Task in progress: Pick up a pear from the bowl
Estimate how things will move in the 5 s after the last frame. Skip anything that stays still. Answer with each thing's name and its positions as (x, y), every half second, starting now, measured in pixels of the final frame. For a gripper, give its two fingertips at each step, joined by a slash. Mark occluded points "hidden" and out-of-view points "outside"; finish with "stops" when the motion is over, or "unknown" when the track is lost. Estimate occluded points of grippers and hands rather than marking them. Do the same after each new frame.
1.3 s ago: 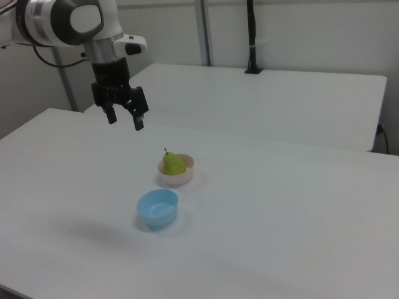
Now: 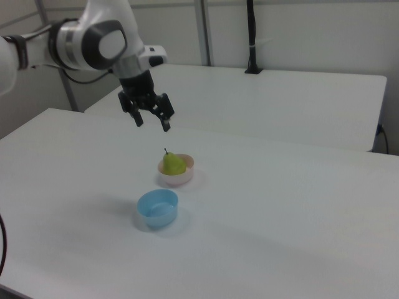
green pear: (174, 165) (174, 165) (174, 165) (174, 165) (174, 163) (175, 156) (176, 149) (191, 153) (213, 159) (229, 168) (237, 176)
gripper: (168, 130)/(143, 126) (181, 143)/(157, 139) (180, 156)/(158, 152) (180, 161)/(162, 159) (183, 167)/(166, 165) (182, 166)/(167, 164) (183, 153)/(167, 152) (202, 145)/(186, 142) (226, 158)/(210, 155) (239, 170)/(223, 166) (246, 175)/(229, 171)

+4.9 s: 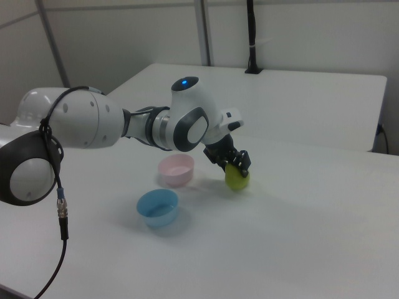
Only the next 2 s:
gripper: (246, 176)/(229, 172) (248, 160)/(224, 156) (213, 140)/(189, 137) (163, 122)/(140, 119) (139, 113)/(115, 110)

